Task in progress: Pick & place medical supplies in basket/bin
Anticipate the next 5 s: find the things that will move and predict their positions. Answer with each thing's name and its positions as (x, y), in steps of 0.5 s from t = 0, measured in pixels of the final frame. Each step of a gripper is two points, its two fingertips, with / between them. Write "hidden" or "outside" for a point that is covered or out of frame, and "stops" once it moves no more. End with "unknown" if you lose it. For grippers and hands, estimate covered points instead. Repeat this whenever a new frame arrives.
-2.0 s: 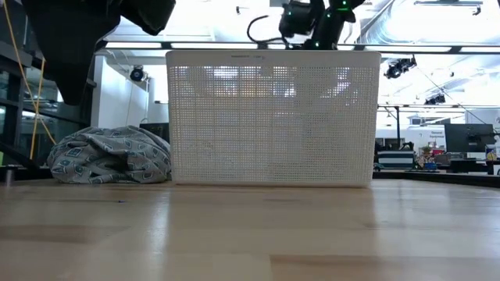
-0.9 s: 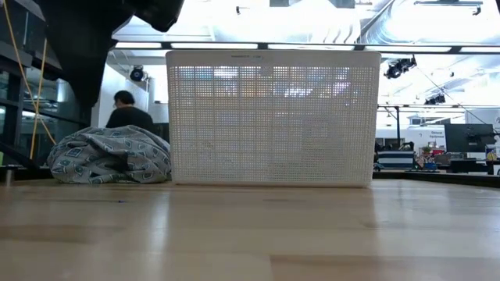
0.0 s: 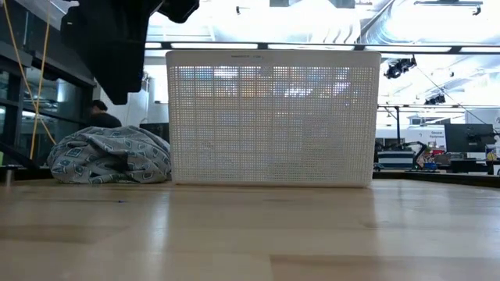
robot's left gripper: (119, 97)/(135, 82) (182, 75)/(205, 45) outside outside outside outside outside (94, 13)/(94, 7) (96, 44)/(95, 37) (105, 58)/(104, 51) (99, 69)/(98, 63)

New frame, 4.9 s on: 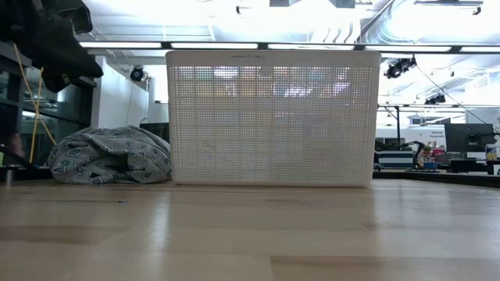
robot's left gripper: (100, 69)/(99, 63) (97, 72)/(96, 66) (93, 74)/(92, 68) (88, 78)/(86, 72) (93, 67)/(91, 61) (97, 71)/(95, 66) (107, 71)/(106, 66) (102, 60)/(101, 55) (99, 57)/(98, 52) (108, 78)/(106, 73) (108, 79)/(107, 74)
robot's right gripper: outside outside outside outside (443, 5)/(443, 5) (439, 21)/(439, 21) (420, 19)/(420, 19) (416, 23)/(416, 23) (418, 29)/(418, 29) (428, 22)/(428, 22) (428, 31)/(428, 31)

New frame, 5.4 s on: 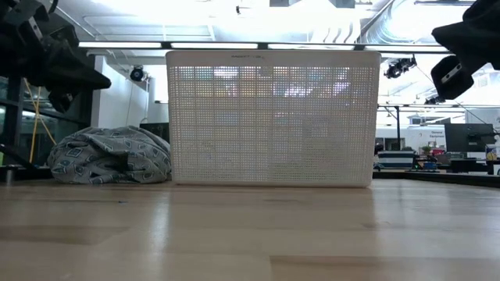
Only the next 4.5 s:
robot's left gripper: (108, 79)/(106, 73) (110, 79)/(108, 75) (104, 65)/(101, 60) (92, 62)/(86, 55) stops

